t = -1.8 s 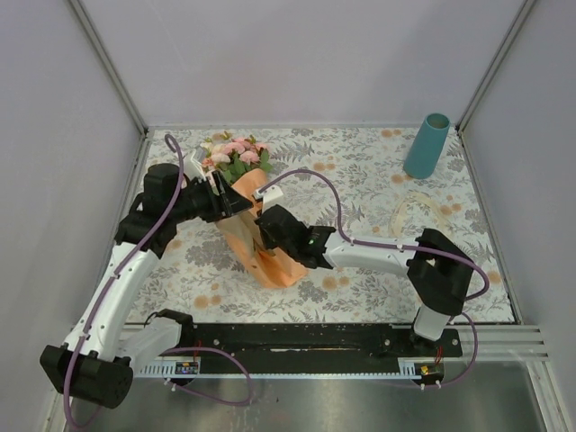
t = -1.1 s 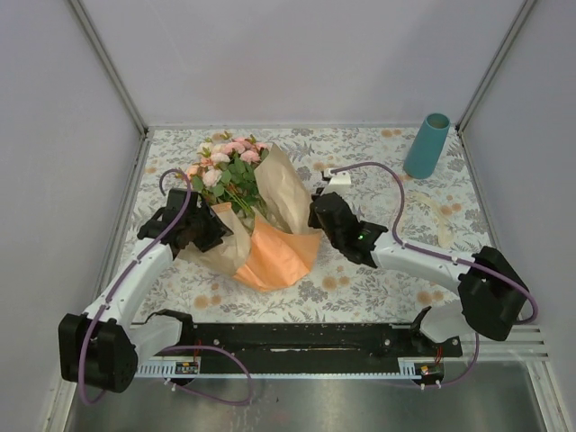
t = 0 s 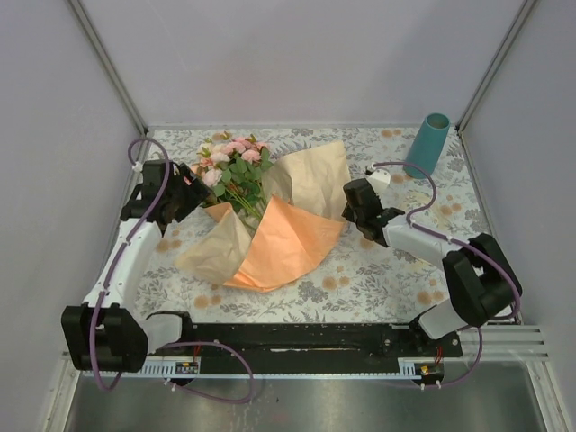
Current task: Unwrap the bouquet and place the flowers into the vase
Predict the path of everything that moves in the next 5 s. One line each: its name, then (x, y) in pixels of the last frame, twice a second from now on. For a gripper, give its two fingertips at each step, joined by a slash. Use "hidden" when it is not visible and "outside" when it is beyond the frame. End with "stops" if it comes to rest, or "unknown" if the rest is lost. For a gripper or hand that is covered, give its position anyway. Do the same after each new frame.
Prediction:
orange and beige wrapping paper: (275, 224) (275, 224) (275, 224) (275, 224) (270, 228) (267, 231) (269, 232) (274, 236) (280, 244) (284, 248) (286, 250)
robot's left gripper: (195, 207)/(211, 191) (217, 205)/(238, 195) (221, 218)/(239, 211) (222, 222)/(224, 221) (211, 222)/(211, 222) (216, 226)/(216, 226) (216, 227)/(218, 225) (196, 210)/(213, 201) (212, 208)/(231, 202) (212, 213)/(233, 203) (225, 201)/(244, 193)
robot's right gripper: (350, 207)/(357, 209) (318, 181)/(333, 180) (281, 203)/(296, 194) (281, 211)/(284, 209) (290, 201)/(290, 201) (311, 214)/(311, 214) (331, 243)/(334, 241) (329, 226)/(338, 220) (308, 228)/(315, 227) (332, 278)/(339, 279) (335, 252)/(341, 252)

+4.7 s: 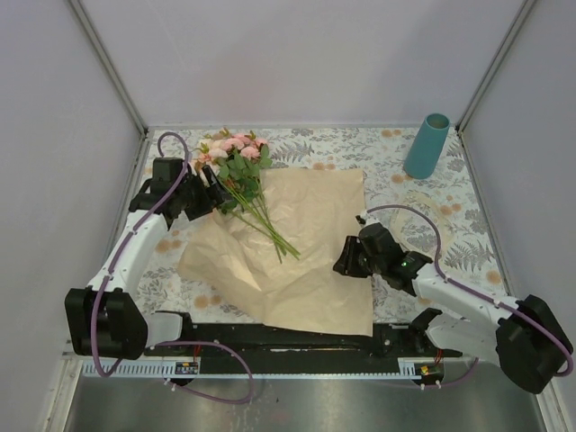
pale pink flower stem: (238, 193) (238, 193) (238, 193) (237, 193) (235, 189) (236, 175) (254, 160) (279, 165) (300, 185) (312, 168) (434, 96)
robot's left gripper: (213, 209)/(232, 198) (234, 191)/(251, 184) (236, 204)/(247, 196) (240, 210)/(249, 204) (242, 203)/(243, 201) (237, 186)/(239, 185) (248, 167)/(250, 167) (290, 208)/(291, 209) (295, 215)/(296, 216) (284, 214)/(300, 223) (243, 201)/(270, 208)
robot's right gripper: (334, 267)/(341, 268) (335, 245)/(341, 245) (337, 245)/(343, 244) (339, 246)/(345, 245) (343, 245)/(349, 245) (342, 239)/(350, 238) (330, 216)/(342, 215) (307, 201)/(316, 197) (291, 193)/(297, 192) (301, 179)/(301, 179) (415, 100)/(415, 100)

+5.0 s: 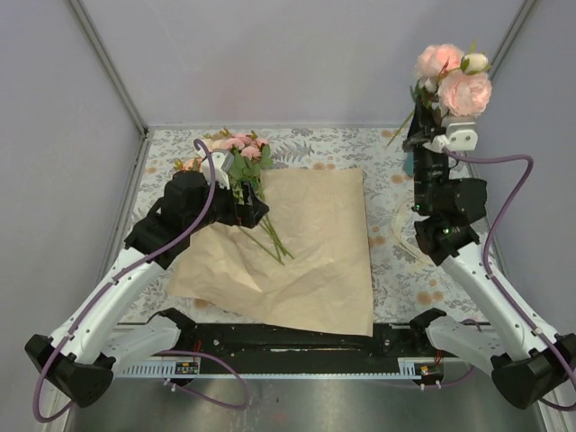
pale pink flower stem: (445, 90) (496, 44) (463, 57) (461, 67) (460, 76) (458, 86) stops
robot's left gripper: (239, 200)/(267, 207) (208, 199)/(241, 199) (205, 201)/(239, 200) (209, 202)/(242, 203) (209, 202)/(241, 202) (198, 205)/(228, 197) (222, 198)/(242, 186) (230, 218)/(244, 206) (231, 226)/(240, 217) (231, 223)/(235, 219) (230, 218)/(230, 218)
robot's right gripper: (421, 95)/(421, 95) (486, 41)/(486, 41) (455, 59)/(455, 59) (443, 87)/(456, 87) (449, 86)/(470, 93) (384, 176)/(400, 180) (373, 209)/(385, 213) (376, 209)/(388, 212) (375, 212)/(386, 215) (379, 210)/(390, 213) (382, 210)/(393, 213)

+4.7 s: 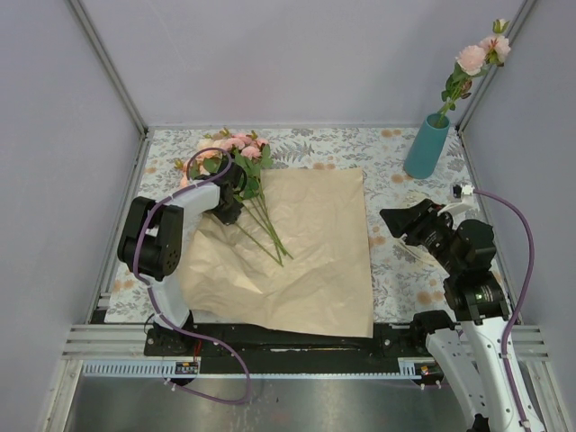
peach flower stem: (221, 202) (209, 188) (224, 168) (285, 175) (310, 185) (310, 186) (309, 182) (328, 158) (410, 98) (487, 51) (502, 40)
robot's left gripper: (233, 221)/(233, 221) (221, 206)/(221, 206) (231, 179)/(231, 179) (284, 205)/(284, 205) (293, 225)/(293, 225) (294, 226)/(294, 226) (294, 224)/(295, 224) (284, 219)/(301, 228) (260, 220)/(283, 230) (240, 210)/(268, 217) (236, 209)/(265, 216)
robot's right gripper: (381, 210)/(392, 213) (382, 210)/(393, 213) (377, 206)/(390, 209) (365, 190)/(375, 192) (323, 196)/(331, 198) (304, 187)/(312, 189) (305, 183)/(305, 183) (318, 169)/(318, 169) (392, 115)/(392, 115) (501, 40)/(501, 40) (494, 33)/(494, 33)

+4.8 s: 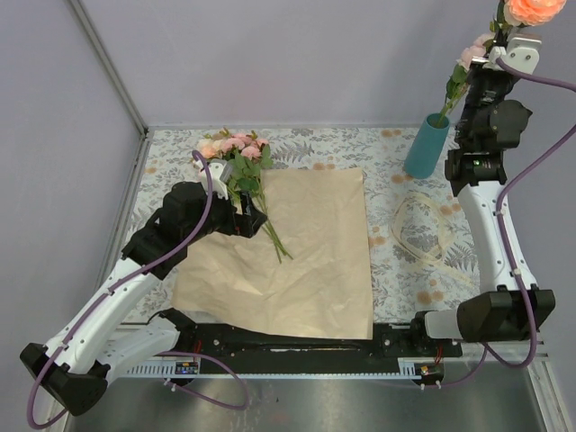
peach flower stem: (508, 34) (490, 52) (471, 70) (461, 82) (466, 83) (471, 85) stops
peach flower stem: (239, 186) (239, 186) (239, 186) (239, 186) (239, 186) (239, 186) (239, 186) (239, 186) (239, 186) (229, 174) (217, 161)
robot's left gripper: (238, 209)/(266, 216) (235, 208)/(264, 215) (233, 207)/(262, 214) (232, 207)/(261, 214) (226, 205)/(257, 210) (239, 215)/(260, 209) (245, 211)/(252, 204) (243, 206)/(249, 201) (242, 208)/(246, 204) (239, 205)/(240, 204) (224, 182)/(225, 181)
robot's right gripper: (504, 30)/(504, 30) (474, 46)/(474, 46) (455, 71)/(456, 71) (443, 101)/(458, 107) (447, 117)/(466, 125) (402, 193)/(414, 197) (404, 199)/(416, 202) (403, 201)/(415, 204) (403, 201)/(415, 204) (404, 200)/(416, 203) (406, 198)/(420, 202)

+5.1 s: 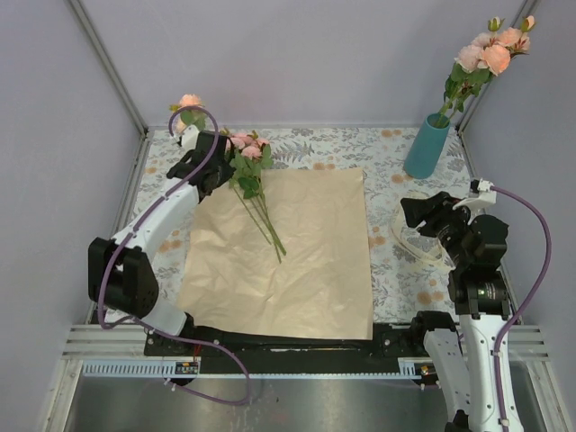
peach flower stem: (214, 158) (279, 159) (305, 184) (305, 181) (302, 173) (352, 135) (453, 65) (483, 39) (471, 47) (463, 62) (455, 81)
robot's left gripper: (225, 173)/(226, 172) (276, 183)/(277, 183) (295, 209)/(295, 210) (295, 210)/(296, 210) (294, 207)/(295, 208) (273, 205)/(293, 213) (251, 208)/(277, 215) (244, 204)/(271, 211) stops
robot's right gripper: (403, 199)/(417, 202) (380, 191)/(390, 193) (331, 193)/(340, 193) (301, 185)/(310, 185) (295, 181)/(295, 181) (332, 153)/(332, 153) (443, 85)/(443, 85) (485, 53)/(485, 53) (480, 52)/(480, 52) (463, 78)/(463, 78) (445, 99)/(454, 102)

